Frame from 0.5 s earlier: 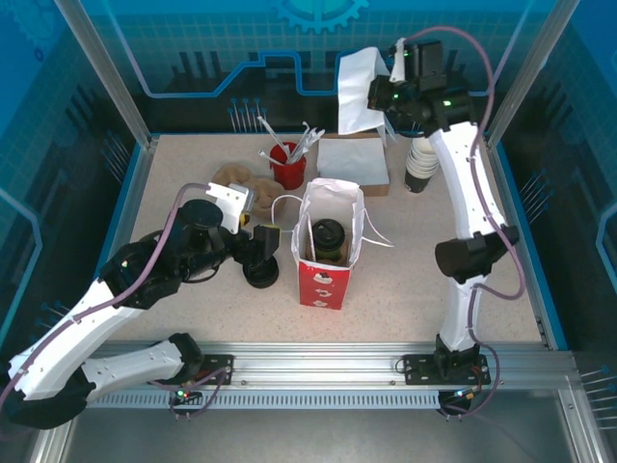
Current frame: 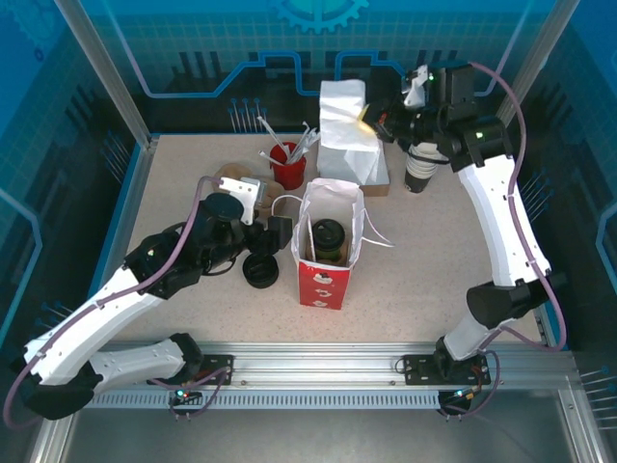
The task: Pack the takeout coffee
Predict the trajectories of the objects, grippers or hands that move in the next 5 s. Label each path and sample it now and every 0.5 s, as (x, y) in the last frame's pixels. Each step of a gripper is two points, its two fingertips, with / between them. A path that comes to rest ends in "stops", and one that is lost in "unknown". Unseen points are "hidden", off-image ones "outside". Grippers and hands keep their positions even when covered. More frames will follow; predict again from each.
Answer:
white paper napkin: (348, 133) (340, 166) (331, 198) (327, 214) (327, 219) (330, 224) (329, 225) (328, 226) (330, 230) (332, 236) (331, 238)
robot's left gripper: (259, 213)/(289, 221) (269, 217)/(297, 221) (268, 216)/(296, 218) (268, 219)/(296, 221) (263, 218)/(291, 219) (262, 221)/(290, 222) (259, 224)/(287, 225) (259, 227)/(286, 227) (256, 225)/(284, 226) (238, 214)/(267, 213) (202, 216)/(233, 215)
robot's right gripper: (361, 119)/(361, 119) (330, 159)/(330, 159) (339, 195)/(339, 195) (340, 210)/(340, 210) (341, 221)/(341, 221) (351, 229)/(351, 229) (345, 229)/(345, 229) (342, 235)/(342, 235) (329, 220)/(341, 222) (337, 202)/(353, 202) (418, 195)/(442, 198)

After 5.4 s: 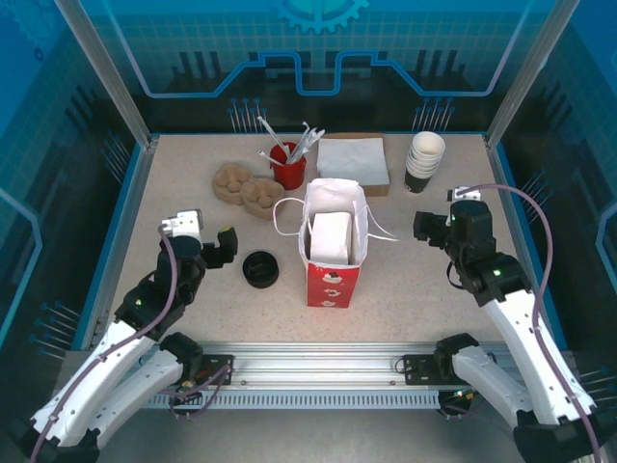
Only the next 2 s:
robot's left gripper: (187, 232)/(226, 228) (169, 247)/(205, 237) (175, 238)/(209, 231) (188, 220)/(220, 215) (197, 219)/(229, 216)
robot's right gripper: (425, 215)/(461, 219) (423, 225)/(460, 230) (408, 218)/(442, 218) (398, 217)/(430, 213) (398, 217)/(430, 213)

